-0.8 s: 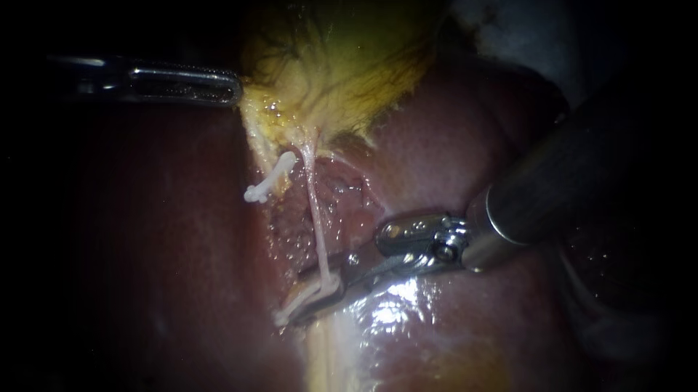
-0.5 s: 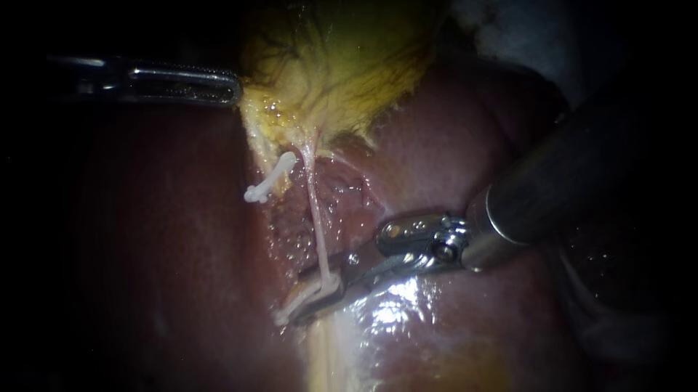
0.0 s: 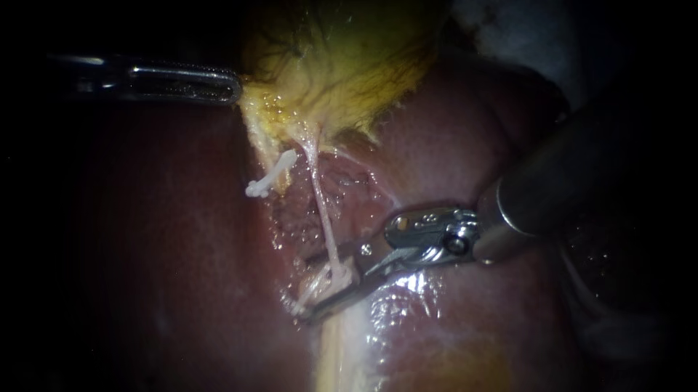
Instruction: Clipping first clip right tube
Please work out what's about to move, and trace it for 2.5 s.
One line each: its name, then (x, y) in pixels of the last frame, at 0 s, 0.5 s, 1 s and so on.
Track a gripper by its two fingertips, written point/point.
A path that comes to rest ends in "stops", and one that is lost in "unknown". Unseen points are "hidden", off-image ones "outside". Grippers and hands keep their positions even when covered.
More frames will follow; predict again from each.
white surgical clip: (329, 279) (332, 261) (333, 265) (326, 286) (320, 288) (316, 284)
right gripper: (306, 262)/(304, 320) (301, 247)/(304, 303) (299, 257)/(321, 307) (288, 276)/(314, 330) (280, 289)/(302, 327) (277, 294)/(292, 315)

